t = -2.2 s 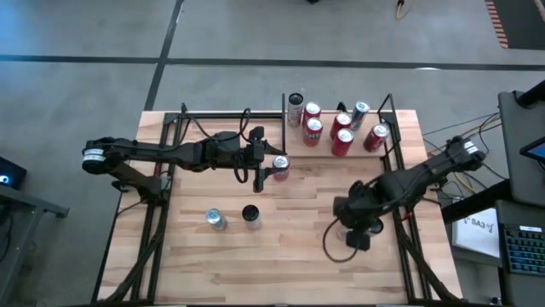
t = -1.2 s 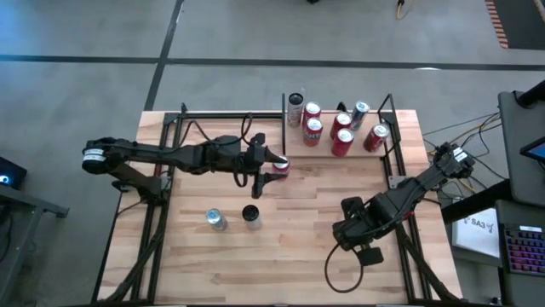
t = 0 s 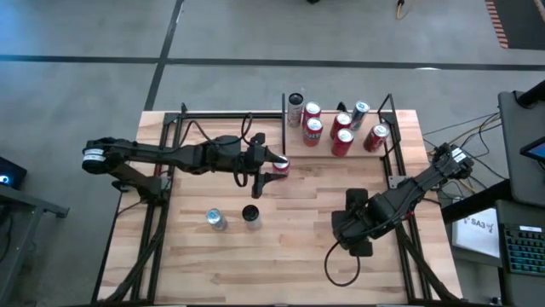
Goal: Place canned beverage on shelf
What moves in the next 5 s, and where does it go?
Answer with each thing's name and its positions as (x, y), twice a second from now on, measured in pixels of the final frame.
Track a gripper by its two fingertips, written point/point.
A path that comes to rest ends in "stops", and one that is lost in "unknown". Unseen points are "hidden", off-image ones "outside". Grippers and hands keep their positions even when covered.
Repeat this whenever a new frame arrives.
slim silver can: hidden hidden hidden hidden hidden hidden hidden hidden hidden (321, 200) (319, 173)
robot's right gripper: (351, 236)/(349, 214) (352, 237)/(350, 215) (355, 238)/(353, 216) (352, 239)/(350, 218) (351, 239)/(350, 218) (351, 238)/(349, 219) (350, 237)/(349, 224) (347, 236)/(347, 223) (334, 224)/(334, 211) (325, 205)/(325, 192) (325, 180)/(325, 167)

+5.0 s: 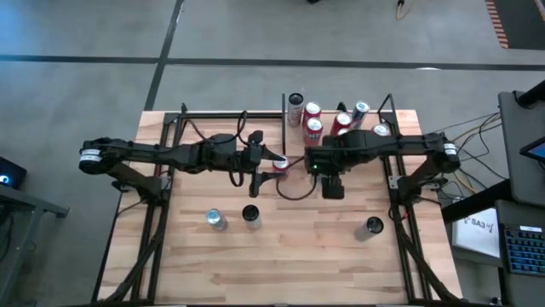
slim silver can: (319, 173) (326, 157) (340, 150) (347, 152) hidden hidden hidden hidden hidden hidden hidden
robot's right gripper: (325, 180)/(325, 167) (328, 162)/(329, 149) (345, 154)/(348, 141) (354, 161)/(357, 148) (364, 166)/(366, 154) (368, 156)/(371, 145) (364, 151)/(367, 140) (362, 149)/(364, 138) (360, 144)/(363, 133) stops

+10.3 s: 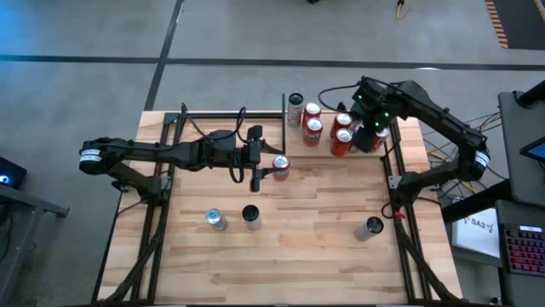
robot's left gripper: (285, 154)/(285, 167) (284, 151)/(284, 164) (282, 145)/(282, 158) (281, 145)/(281, 158) (281, 143)/(280, 156) (281, 143)/(280, 156) (281, 143)/(280, 156) (281, 143)/(281, 156) (278, 132)/(279, 145) (277, 124)/(278, 137) (276, 124)/(277, 137)
robot's right gripper: (360, 137)/(362, 132) (362, 142)/(362, 142) (366, 136)/(366, 136) (362, 130)/(362, 130) (362, 129)/(362, 129) (363, 127)/(363, 127) (364, 123)/(364, 122) (361, 117)/(361, 117) (366, 118)/(366, 118) (362, 125)/(362, 125) (360, 123)/(360, 123)

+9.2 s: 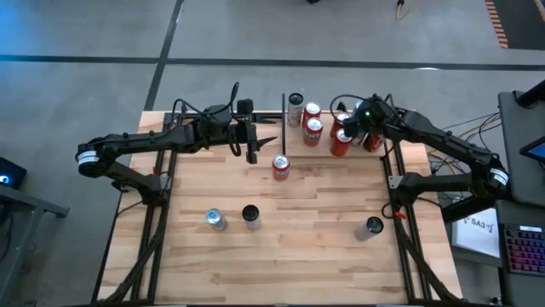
robot's right gripper: (360, 119)/(360, 119) (361, 129)/(361, 129) (363, 138)/(363, 138) (365, 134)/(365, 134) (364, 130)/(364, 130) (360, 126)/(360, 126) (363, 133)/(363, 133) (362, 132)/(362, 132) (364, 129)/(364, 129) stops

